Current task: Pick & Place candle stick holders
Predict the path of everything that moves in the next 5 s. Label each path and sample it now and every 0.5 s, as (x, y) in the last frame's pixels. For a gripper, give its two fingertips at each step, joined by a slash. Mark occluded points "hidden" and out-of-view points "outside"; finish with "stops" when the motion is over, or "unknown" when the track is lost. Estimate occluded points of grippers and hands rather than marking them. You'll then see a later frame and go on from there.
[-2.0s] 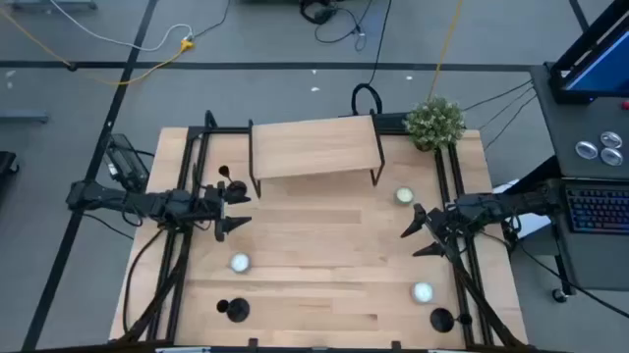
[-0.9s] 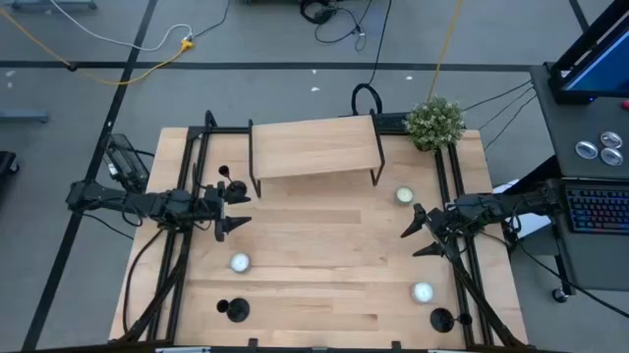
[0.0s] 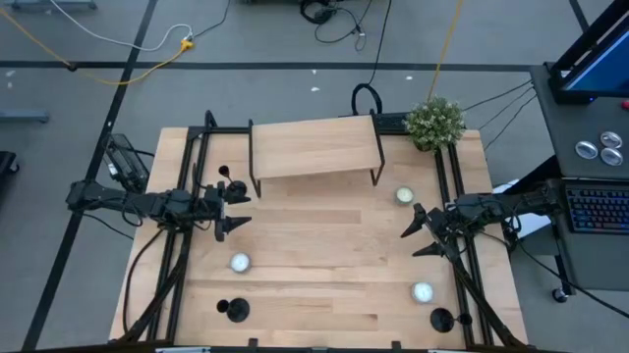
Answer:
robot's left gripper: (252, 201)/(252, 219) (252, 201)/(252, 219) (252, 199)/(251, 218) (242, 190)/(231, 203) (232, 175)/(242, 181) (232, 166)/(242, 169) (210, 170)/(227, 172) (201, 164)/(222, 172) (207, 165)/(226, 177) (198, 159)/(218, 170) (195, 156)/(216, 166)
robot's right gripper: (411, 254)/(401, 237) (404, 242)/(398, 225) (404, 241)/(397, 224) (404, 241)/(397, 224) (404, 241)/(397, 224) (404, 241)/(397, 224) (402, 238)/(397, 220) (400, 233)/(396, 216) stops

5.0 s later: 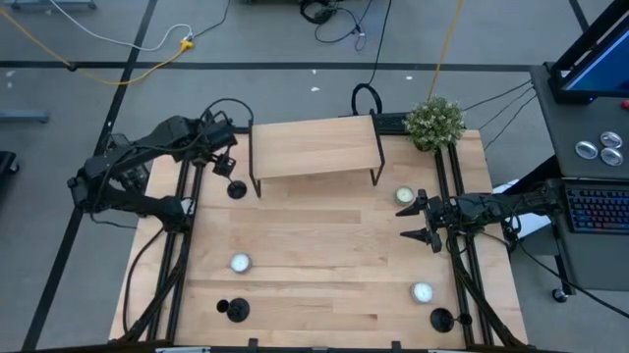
black candlestick holder: (232, 182) (232, 182) (232, 182) (232, 180) (219, 182) (216, 191) (231, 216) (267, 212) (298, 215) (313, 214) (320, 212)
robot's left gripper: (195, 156)/(216, 166) (198, 160)/(218, 169) (209, 167)/(226, 174) (221, 168)/(222, 168) (219, 175)/(220, 175) (211, 183)/(211, 183) (220, 208)/(221, 208) (253, 193)/(253, 193) (289, 197)/(290, 197) (302, 196)/(302, 196) (307, 194)/(308, 194)
robot's right gripper: (400, 233)/(396, 216) (400, 233)/(396, 216) (400, 233)/(396, 216) (400, 233)/(396, 216) (401, 229)/(396, 216) (404, 224)/(398, 209) (408, 214)/(402, 198) (410, 213)/(404, 196) (401, 191)/(400, 179) (368, 201)/(372, 186) (338, 209)/(344, 189)

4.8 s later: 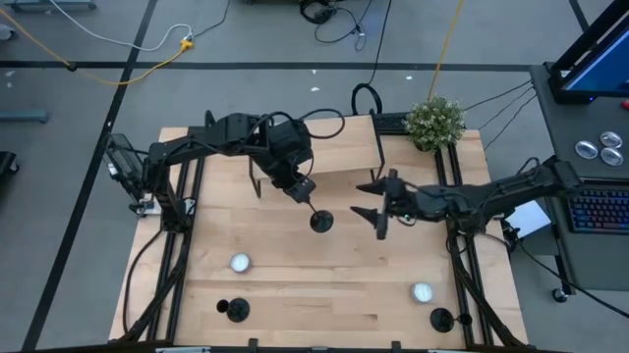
black candlestick holder: (316, 211) (326, 214) (336, 217) (344, 219) (342, 219) (341, 218) (344, 201) (350, 172) (356, 144) (360, 121) (362, 114)
robot's left gripper: (303, 194)/(304, 195) (313, 195)/(313, 196) (329, 202)/(330, 202) (330, 203)/(330, 203) (329, 201)/(330, 201) (330, 199)/(330, 199) (328, 189)/(335, 198) (307, 171)/(315, 183) (301, 166)/(310, 180) (303, 168)/(313, 182) (304, 163)/(312, 178)
robot's right gripper: (349, 206)/(355, 188) (330, 208)/(337, 191) (329, 212)/(336, 195) (330, 210)/(335, 198) (332, 207)/(334, 201) (332, 205)/(333, 204) (333, 203)/(333, 203) (336, 193)/(336, 193) (359, 121)/(359, 121) (359, 102)/(360, 102) (361, 100)/(362, 100)

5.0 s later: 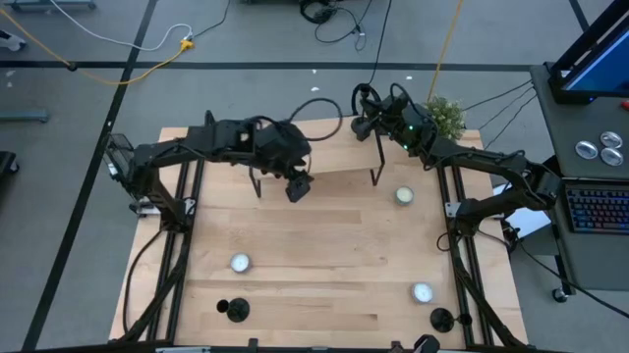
robot's left gripper: (304, 163)/(312, 178) (262, 164)/(270, 176) (236, 167)/(240, 178) (232, 167)/(236, 178) (233, 169)/(236, 180) (233, 169)/(236, 180) (233, 171)/(237, 180) (244, 224)/(245, 229) (222, 252)/(230, 260) (202, 282)/(216, 290) (211, 298)/(225, 306)
robot's right gripper: (361, 100)/(362, 100) (357, 100)/(358, 100) (358, 100)/(359, 100) (357, 102)/(358, 102) (355, 107)/(360, 104) (352, 116)/(364, 106) (362, 129)/(375, 118) (369, 149)/(380, 136) (374, 155)/(385, 145) (378, 161)/(388, 150) (379, 170)/(386, 157)

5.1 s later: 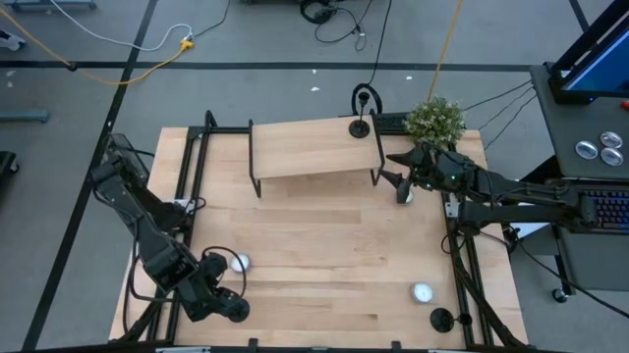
black candlestick holder: (233, 309) (233, 309) (258, 299) (283, 288) (325, 230) (342, 217) (348, 217) (354, 218) (355, 216) (356, 216) (353, 209)
robot's left gripper: (211, 299)/(225, 306) (210, 295)/(224, 303) (228, 305)/(229, 306) (271, 279)/(271, 279) (308, 216)/(308, 217) (322, 205)/(322, 206) (330, 207)/(330, 207) (336, 208)/(336, 209) (338, 207)/(338, 208) (334, 206)/(336, 211) (328, 197)/(332, 207)
robot's right gripper: (379, 170)/(386, 157) (379, 169)/(386, 157) (379, 169)/(386, 158) (375, 182)/(378, 171) (361, 204)/(361, 187) (338, 206)/(340, 189) (338, 215)/(340, 199) (337, 216)/(339, 203) (338, 211)/(338, 209) (339, 208)/(339, 208) (339, 205)/(339, 205)

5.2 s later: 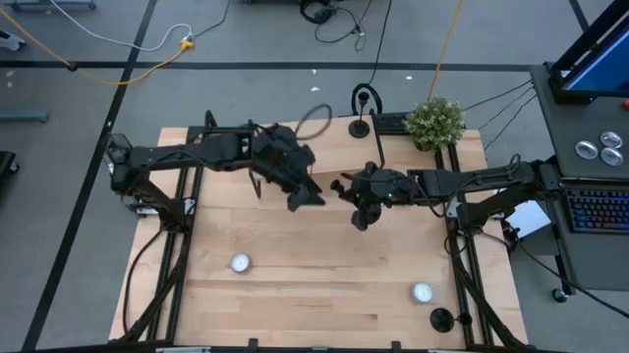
black candlestick holder: (351, 205) (356, 179) (361, 152) (365, 136) stops
robot's left gripper: (322, 191)/(325, 202) (292, 179)/(298, 194) (282, 191)/(291, 203) (284, 185)/(293, 197) (287, 184)/(295, 196) stops
robot's right gripper: (340, 195)/(340, 195) (340, 146)/(340, 146) (357, 124)/(358, 124) (359, 122)/(359, 122) (360, 122)/(360, 122) (360, 122)/(360, 122) (366, 125)/(367, 125) stops

